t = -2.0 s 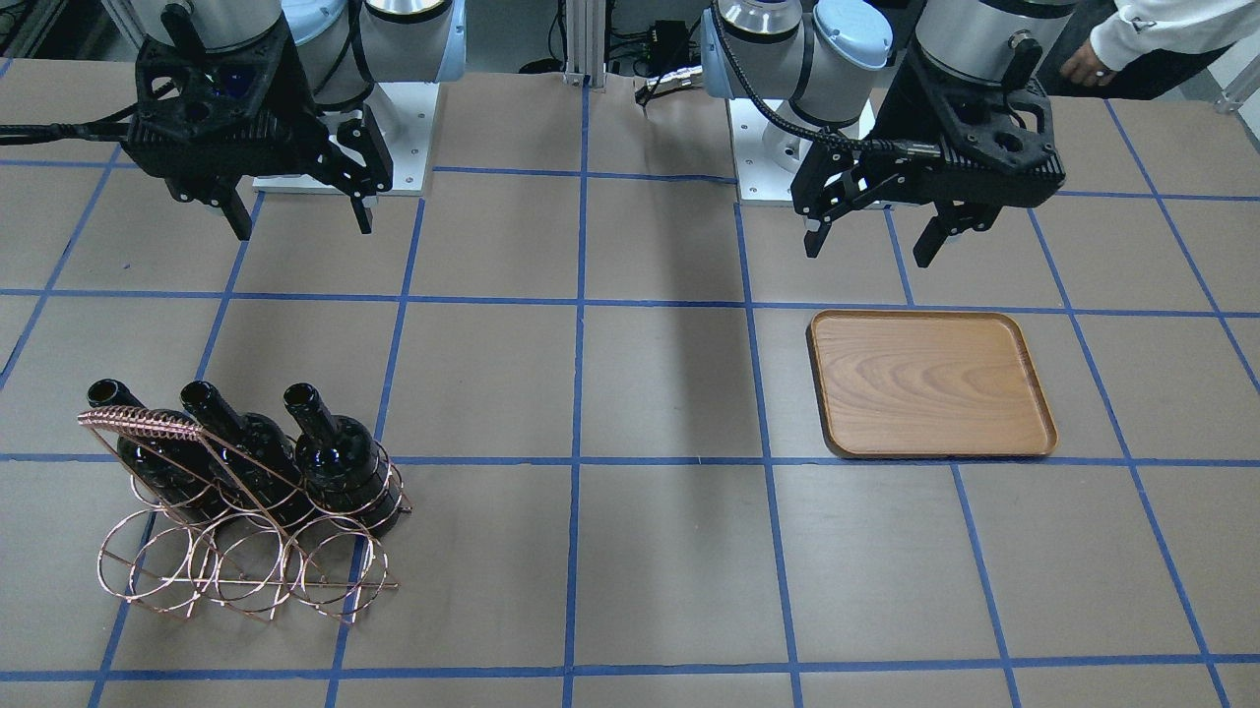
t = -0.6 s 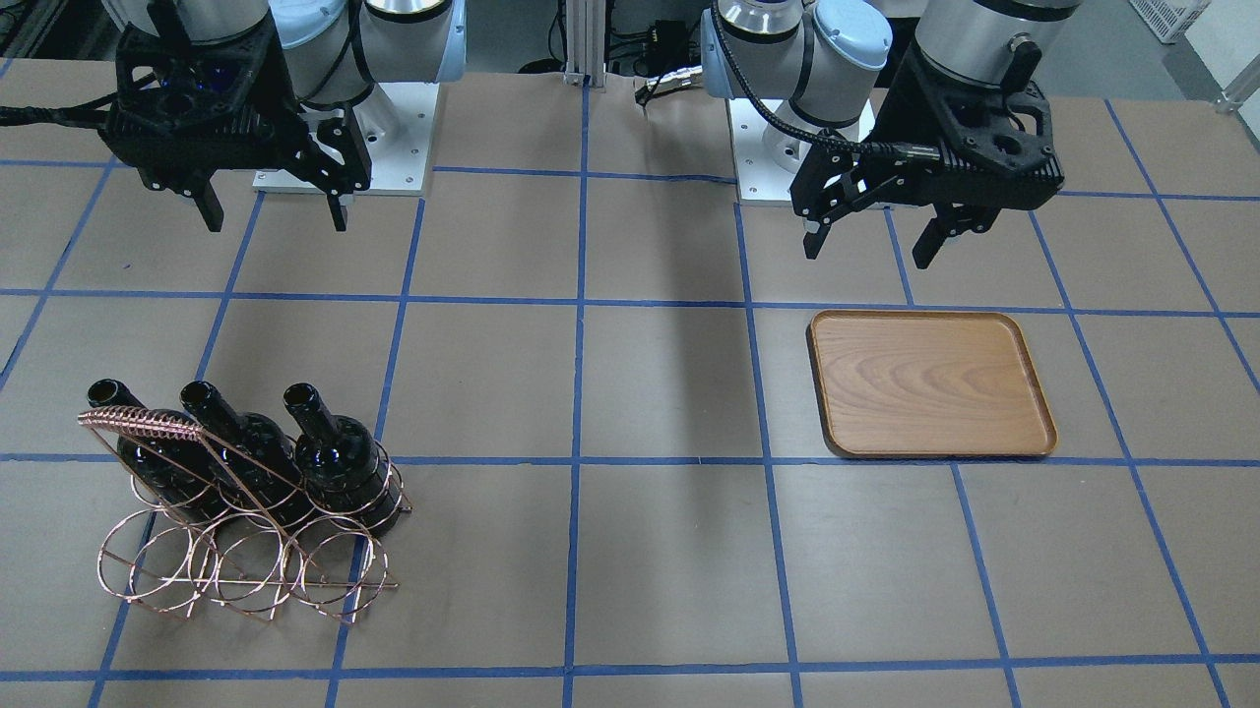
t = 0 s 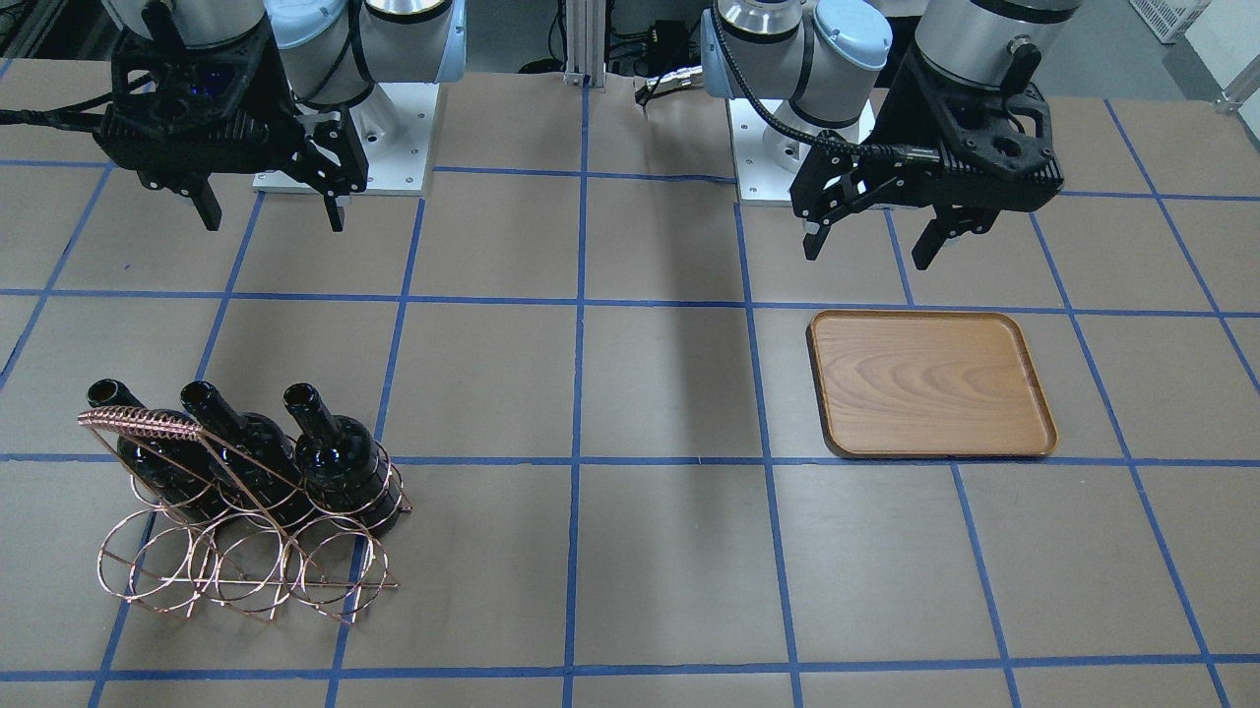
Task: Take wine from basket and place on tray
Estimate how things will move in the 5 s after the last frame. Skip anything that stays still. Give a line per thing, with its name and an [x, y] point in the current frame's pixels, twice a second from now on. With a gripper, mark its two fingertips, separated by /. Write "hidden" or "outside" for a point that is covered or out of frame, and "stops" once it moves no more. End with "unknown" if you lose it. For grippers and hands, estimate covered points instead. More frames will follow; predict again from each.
dark wine bottle: [250, 460] [250, 460] [250, 460] [250, 460] [250, 460] [250, 460] [250, 460] [250, 460] [244, 450] [235, 434] [241, 385]
robot's right gripper: [332, 230]/[218, 229] [271, 251]/[153, 257] [226, 336]/[109, 351] [248, 382]/[151, 398] [255, 389]/[171, 404] [251, 395]/[182, 407] [248, 397]/[188, 408] [235, 403]/[200, 409] [224, 400]/[187, 406] [198, 368]/[159, 375] [193, 316]/[153, 323]

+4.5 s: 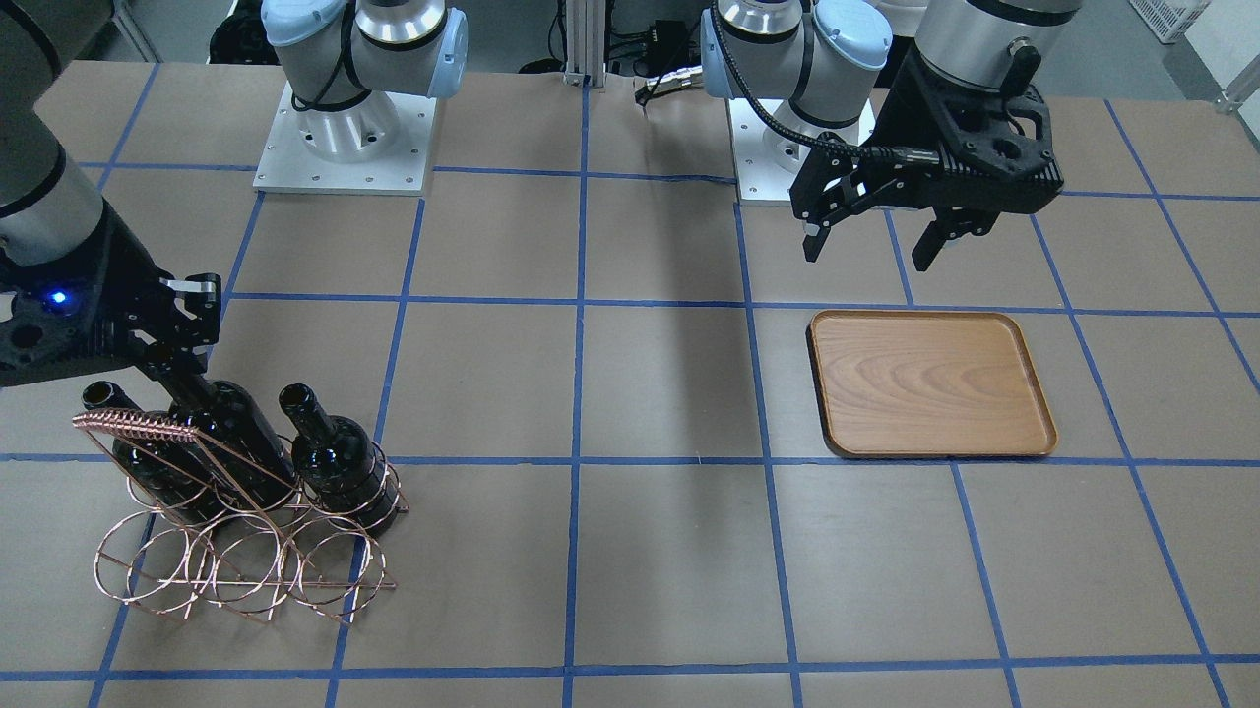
dark wine bottle: [234, 433] [241, 381] [248, 329] [314, 293] [428, 291] [494, 322] [560, 353] [612, 378] stops
robot's left gripper: [913, 266]/[812, 258] [912, 269]/[811, 261] [912, 271]/[811, 264] [912, 272]/[811, 264] [912, 271]/[811, 264] [912, 270]/[811, 263] [912, 270]/[812, 262] [913, 270]/[812, 262] [913, 268]/[812, 261] [883, 270]/[784, 269] [795, 313]/[701, 312]
robot's right gripper: [197, 366]/[158, 372] [193, 311]/[153, 317] [197, 236]/[156, 242] [292, 189]/[252, 194] [470, 209]/[435, 211] [579, 272]/[547, 274] [615, 301]/[585, 302] [626, 304]/[594, 304] [644, 290]/[555, 291] [575, 260]/[475, 264] [408, 268]/[297, 266]

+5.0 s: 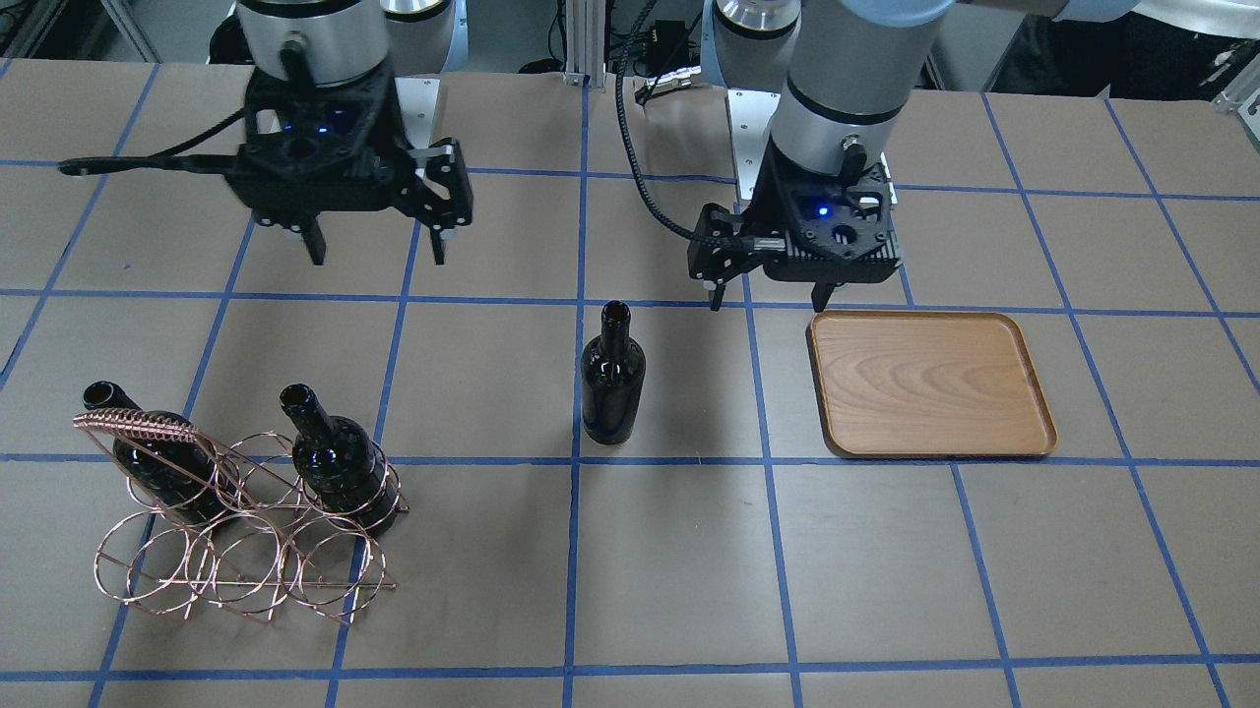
dark wine bottle: [612, 378] [612, 378] [612, 378] [612, 378] [697, 354] [794, 328] [887, 303] [914, 315] [941, 327] [969, 339] [971, 340]
robot's left gripper: [804, 310]/[709, 309] [701, 343]/[610, 339] [660, 342]/[576, 335] [629, 336]/[596, 333] [642, 328]/[611, 324] [757, 286]/[726, 280] [938, 256]/[907, 249] [1047, 279]/[1018, 272] [1050, 290]/[1022, 283] [1044, 292]/[1017, 285] [1062, 292]/[1008, 279]
robot's right gripper: [419, 266]/[309, 265] [341, 279]/[235, 270] [323, 275]/[215, 270] [318, 275]/[209, 270] [317, 275]/[207, 270] [316, 278]/[206, 272] [315, 279]/[205, 274] [314, 279]/[204, 274] [313, 279]/[203, 273] [315, 282]/[204, 276] [310, 270]/[196, 264]

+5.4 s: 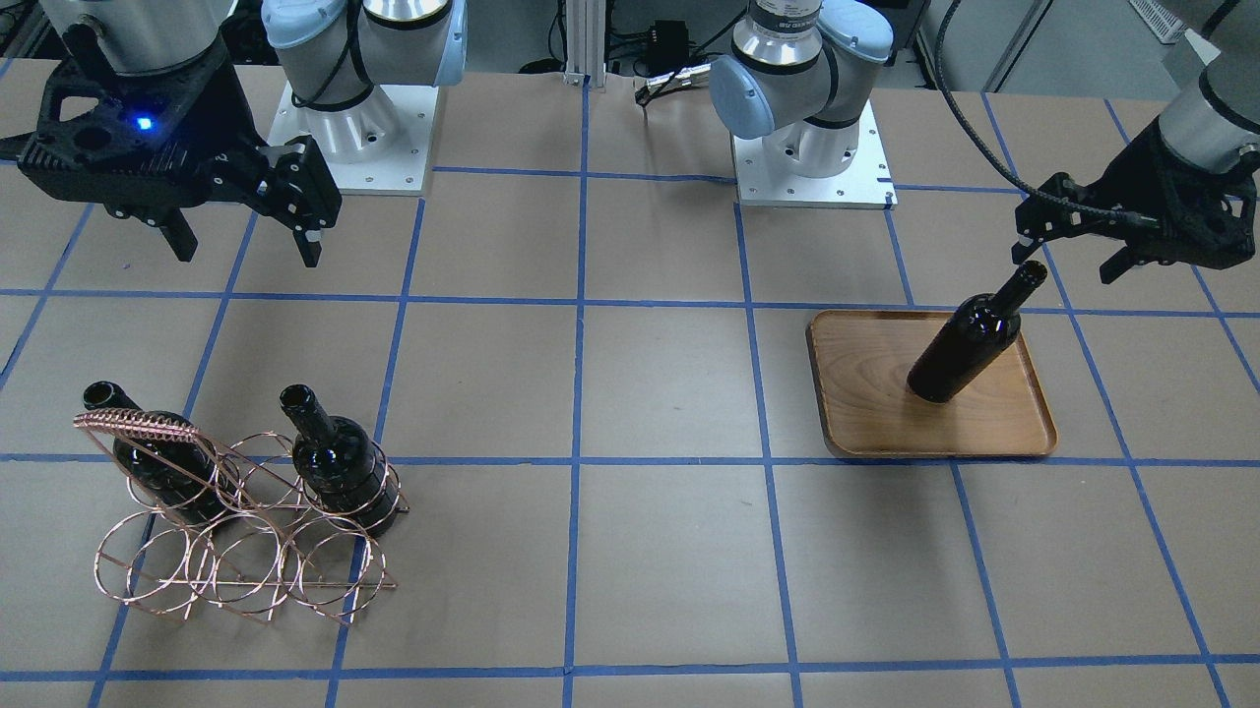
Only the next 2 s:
robot's left gripper: [1103, 273]/[1018, 257] [1042, 271]/[946, 267] [949, 262]/[847, 260] [925, 250]/[823, 243] [919, 234]/[817, 226]
robot's right gripper: [308, 263]/[192, 257] [305, 233]/[186, 228] [318, 209]/[201, 208] stops

